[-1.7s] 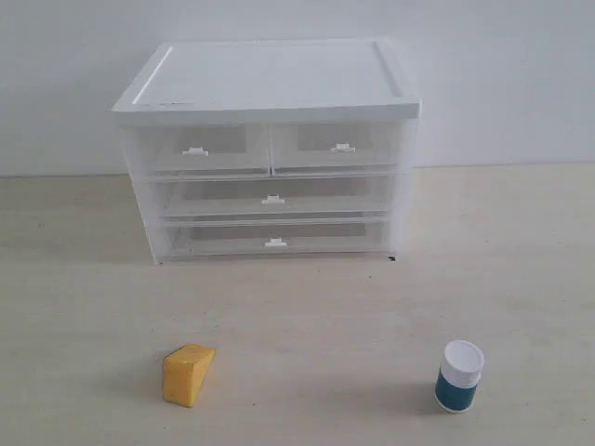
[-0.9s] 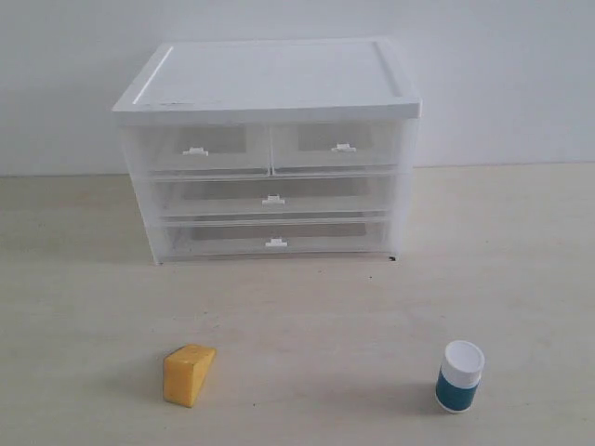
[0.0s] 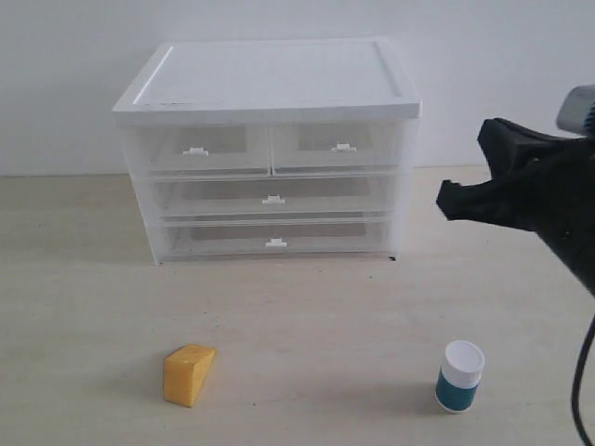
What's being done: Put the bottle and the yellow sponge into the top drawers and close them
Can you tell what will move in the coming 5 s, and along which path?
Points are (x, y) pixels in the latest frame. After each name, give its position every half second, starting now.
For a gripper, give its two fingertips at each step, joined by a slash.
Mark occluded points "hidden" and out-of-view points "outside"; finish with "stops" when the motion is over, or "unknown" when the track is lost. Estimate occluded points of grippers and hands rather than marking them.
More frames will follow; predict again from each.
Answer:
robot's right gripper: (488, 129)/(488, 129) (392, 157)/(392, 157) (332, 173)/(359, 167) (311, 163)/(360, 159) (314, 156)/(362, 155) (329, 156)/(353, 157) (328, 157)/(350, 158) (327, 165)/(348, 164) (343, 184)/(346, 184) (316, 161)/(361, 162) (316, 144)/(359, 145)

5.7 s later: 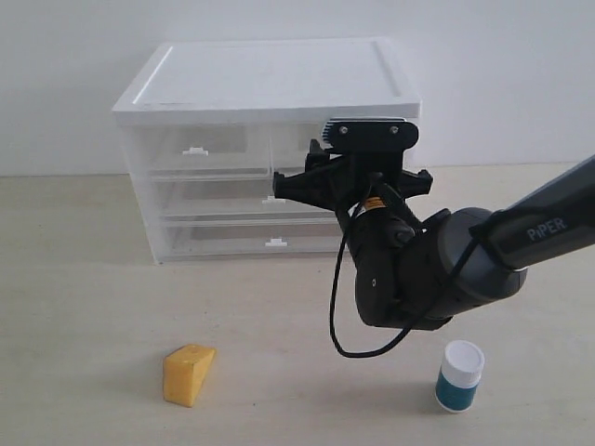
small clear plastic drawer: (337, 142) (337, 142) (337, 143) (341, 159) (346, 179) (348, 189) (349, 193) stops
robot's right gripper: (313, 148)/(356, 147) (322, 153)/(363, 153) (329, 155)/(352, 154) (339, 180)/(364, 177) (338, 215)/(366, 212) (309, 242)/(384, 234) (294, 303)/(348, 284) (251, 419)/(251, 418) (336, 415)/(336, 415) (471, 328)/(478, 320) (451, 367)/(498, 316)

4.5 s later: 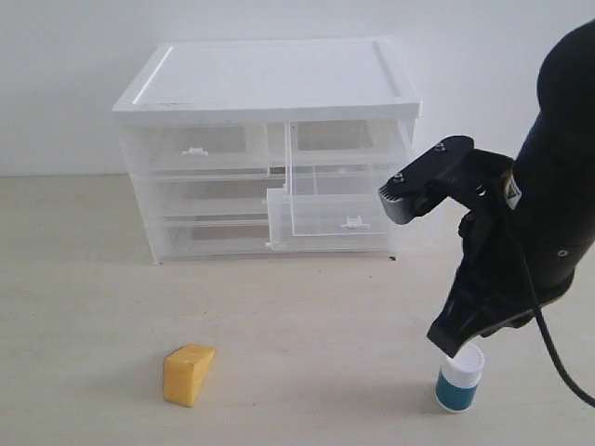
teal bottle with white cap: (459, 376) (459, 376) (464, 353) (470, 324) (464, 276) (408, 169) (367, 126) (352, 123) (338, 148) (340, 185) (345, 195)
robot's right gripper: (471, 328)/(478, 320) (451, 367)/(498, 316) (431, 384)/(479, 343) (436, 392)/(462, 369) (446, 295)/(474, 272) (377, 163)/(404, 142) (352, 144)/(371, 118) (329, 137)/(342, 115) (318, 160)/(330, 142) (317, 159)/(341, 133) (330, 120)/(363, 97)

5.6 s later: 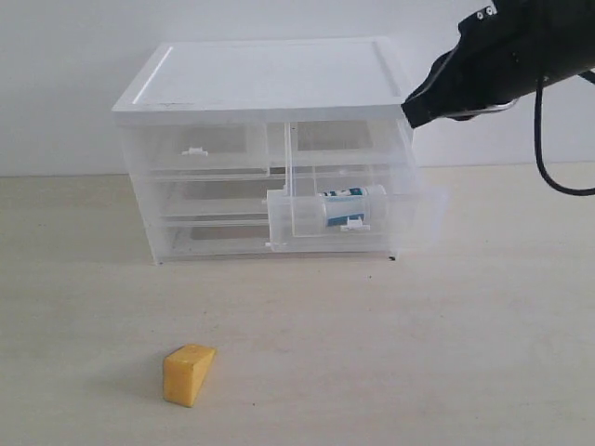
teal bottle with white cap: (351, 206) (354, 203) (356, 200) (353, 189) (347, 168) (346, 156) hidden (340, 140) stops
small clear plastic drawer: (350, 194) (351, 192) (353, 190) (350, 180) (343, 163) (340, 152) (338, 145) stops
robot's right gripper: (410, 106)/(410, 106) (404, 207)/(404, 207) (347, 240)/(347, 240) (351, 187)/(351, 187) (322, 181)/(322, 181) (327, 143)/(327, 143) (308, 143)/(308, 143) (338, 173)/(338, 173) (441, 185)/(441, 185) (592, 145)/(592, 145) outside

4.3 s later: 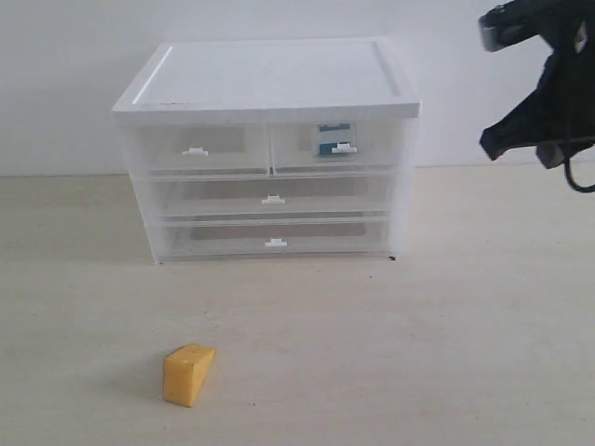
robot's right gripper: (548, 158)/(548, 158) outside outside outside outside outside outside stops

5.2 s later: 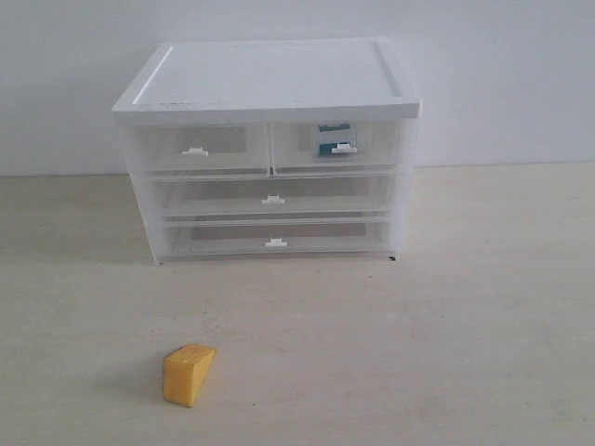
robot's left gripper: outside outside (69, 146)/(73, 146) (185, 160)/(189, 161) (181, 156)/(230, 166) (164, 159)/(216, 167) (170, 164)/(223, 168) (166, 145)/(219, 145) (177, 154)/(228, 152) (180, 151)/(209, 150) (179, 162)/(205, 163)

